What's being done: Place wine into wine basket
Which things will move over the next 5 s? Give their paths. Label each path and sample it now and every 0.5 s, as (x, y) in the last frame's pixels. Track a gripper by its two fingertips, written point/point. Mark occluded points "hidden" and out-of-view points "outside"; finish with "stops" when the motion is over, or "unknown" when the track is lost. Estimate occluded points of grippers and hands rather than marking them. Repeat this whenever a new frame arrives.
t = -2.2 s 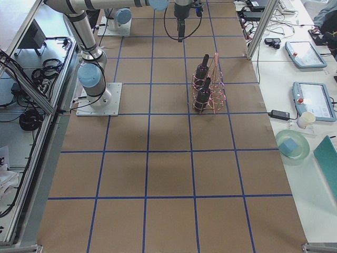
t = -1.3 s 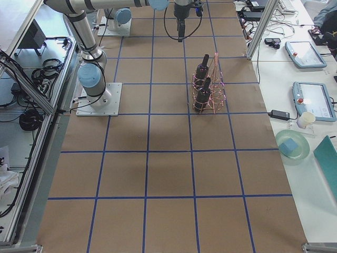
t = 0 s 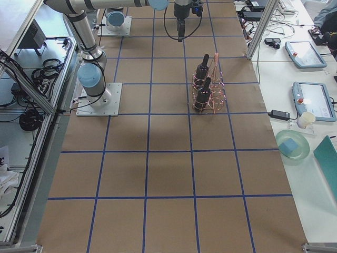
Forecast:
dark wine bottle: hidden (184, 18) (179, 21) (170, 25) (166, 26) (164, 27) (163, 27) stops
robot's left gripper: outside outside (177, 7)/(178, 9) (169, 12)/(170, 14) (166, 13)/(166, 15) (164, 13)/(165, 16) (163, 13)/(164, 16) (164, 9)/(166, 15) outside/(170, 1) outside outside
robot's right gripper: (179, 31)/(180, 42) (179, 32)/(180, 42) (179, 32)/(180, 42) (179, 32)/(180, 42) (179, 32)/(180, 42) (178, 32)/(179, 42) (178, 31)/(179, 42) (178, 31)/(179, 42) (180, 30)/(180, 41) (184, 19)/(183, 29) (182, 7)/(180, 16)

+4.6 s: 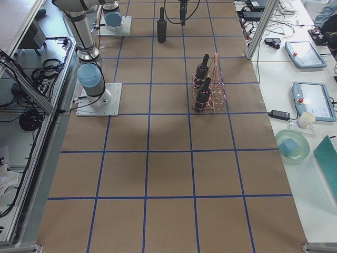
dark wine bottle: (161, 28) (161, 28) (161, 28) (161, 28) (161, 28) (161, 28) (162, 27) (164, 26) (166, 25) (169, 34) (173, 45)
robot's right gripper: (184, 15)/(183, 25) (181, 5)/(179, 14) (174, 0)/(171, 7) (167, 3)/(166, 10) (163, 7)/(162, 13) (161, 10)/(160, 15) (160, 12)/(160, 15) (159, 12)/(159, 15) (165, 9)/(165, 11) (165, 12)/(164, 15) (173, 26)/(173, 29)

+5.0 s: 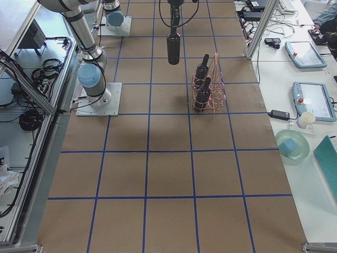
dark wine bottle: (173, 46) (185, 56) (197, 65) (203, 71) (202, 74) (202, 78) (202, 80) stops
robot's right gripper: (173, 28)/(174, 31) (190, 45)/(192, 49) (202, 51)/(204, 55) (203, 54)/(205, 59) (203, 58)/(204, 62) (203, 63)/(204, 67) (203, 69)/(205, 73) (203, 65)/(205, 72) (193, 45)/(197, 56) (181, 29)/(183, 40) (177, 23)/(178, 34)

